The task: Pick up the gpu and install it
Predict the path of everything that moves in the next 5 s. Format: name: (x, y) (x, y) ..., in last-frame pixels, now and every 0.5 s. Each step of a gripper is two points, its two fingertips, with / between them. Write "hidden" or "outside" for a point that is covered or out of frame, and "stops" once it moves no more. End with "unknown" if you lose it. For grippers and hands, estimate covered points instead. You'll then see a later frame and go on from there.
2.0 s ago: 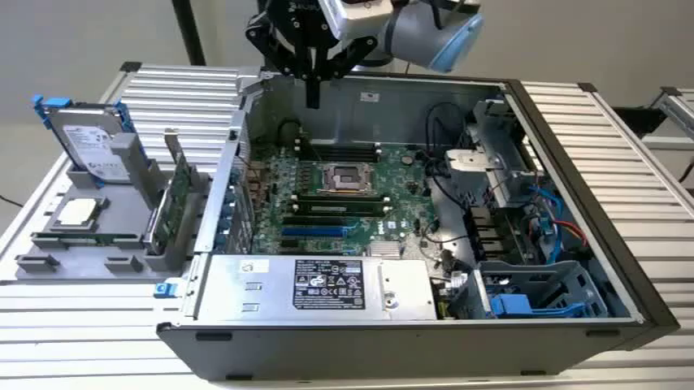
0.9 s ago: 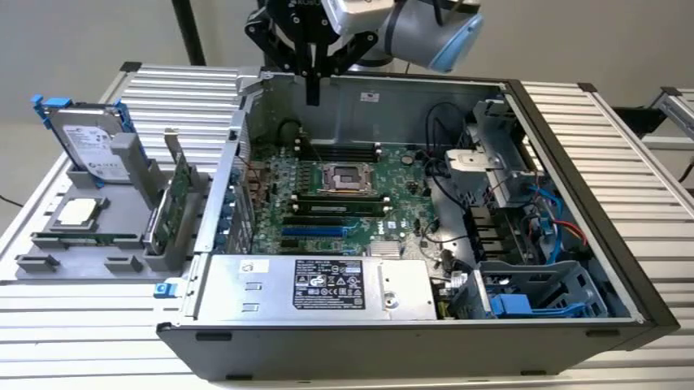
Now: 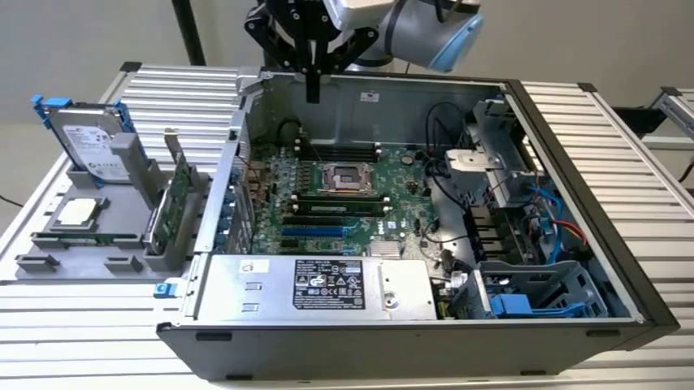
gripper: (313, 100)/(313, 100) (313, 98)/(313, 98) (313, 97)/(313, 97) (311, 97)/(311, 97) (308, 97)/(308, 97) (305, 97)/(305, 97) (303, 97)/(303, 97) (303, 97)/(303, 97) (300, 97)/(300, 97) (294, 97)/(294, 97) (290, 97)/(290, 97)

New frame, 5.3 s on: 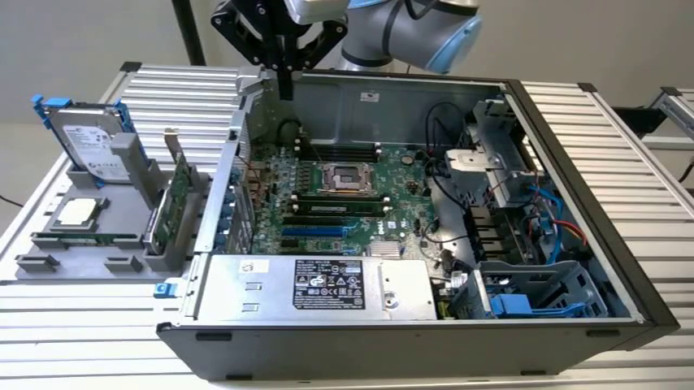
gripper: (287, 96)/(287, 96) (283, 96)/(283, 96) (279, 96)/(279, 96) (275, 96)/(275, 96) (270, 96)/(270, 96) (267, 96)/(267, 96) (263, 96)/(263, 96) (259, 96)/(259, 96) (255, 96)/(255, 96) (251, 96)/(251, 96) (245, 96)/(245, 96)

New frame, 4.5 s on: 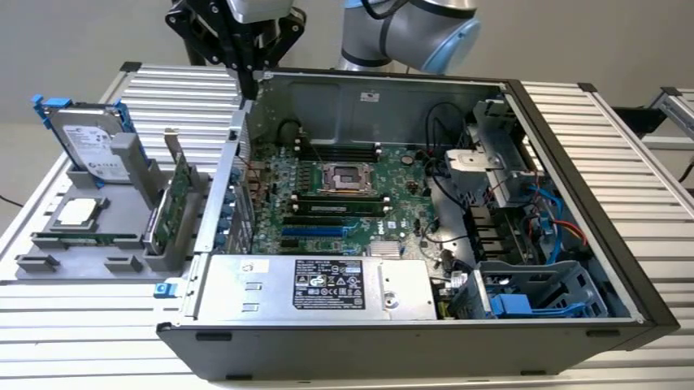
gripper: (251, 96)/(251, 96) (245, 96)/(245, 96) (239, 96)/(239, 96) (233, 96)/(233, 96) (227, 96)/(227, 96) (221, 96)/(221, 96) (215, 96)/(215, 96) (210, 96)/(210, 96) (204, 97)/(204, 97) (198, 97)/(198, 97) (192, 97)/(192, 97)

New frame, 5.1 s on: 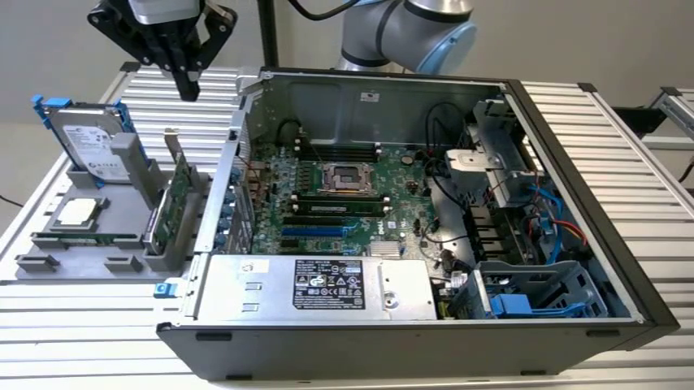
gripper: (190, 98)/(190, 98) (184, 98)/(184, 98) (177, 99)/(177, 99) (170, 100)/(170, 100) (163, 100)/(163, 100) (156, 101)/(156, 101) (149, 102)/(149, 102) (142, 103)/(142, 103) (136, 105)/(136, 105) (129, 107)/(129, 107) (123, 110)/(123, 110)

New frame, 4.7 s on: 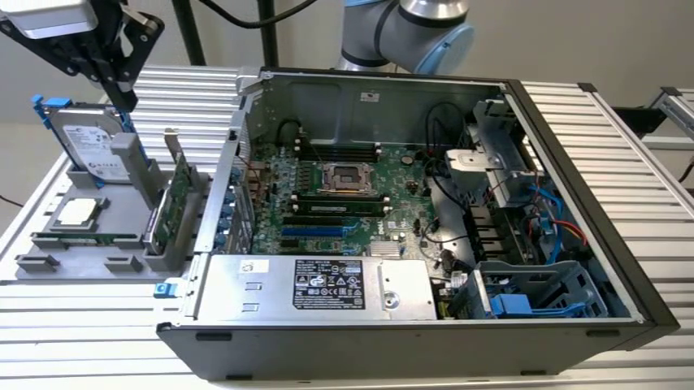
gripper: (126, 108)/(126, 108) (121, 111)/(121, 111) (114, 115)/(114, 115) (107, 117)/(107, 117) (100, 119)/(100, 119) (94, 121)/(94, 121) (91, 122)/(91, 122) (91, 122)/(91, 122) (91, 122)/(91, 122) (130, 115)/(38, 109) (130, 115)/(38, 109)

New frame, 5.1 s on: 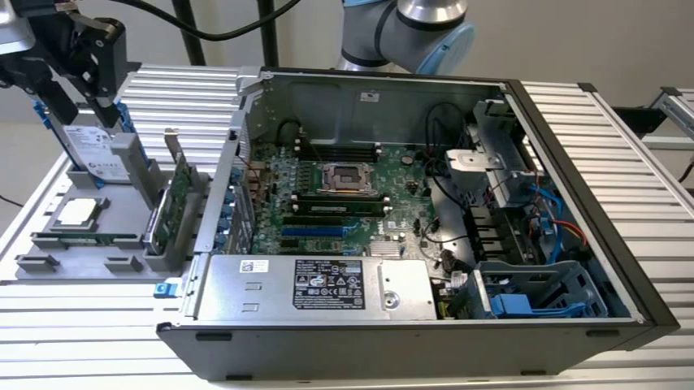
gripper: (130, 115)/(38, 109) (130, 115)/(38, 109) (130, 115)/(38, 110) (130, 116)/(39, 111) (132, 119)/(42, 113) (135, 121)/(44, 115) (135, 121)/(45, 116) (136, 122)/(46, 117) stops

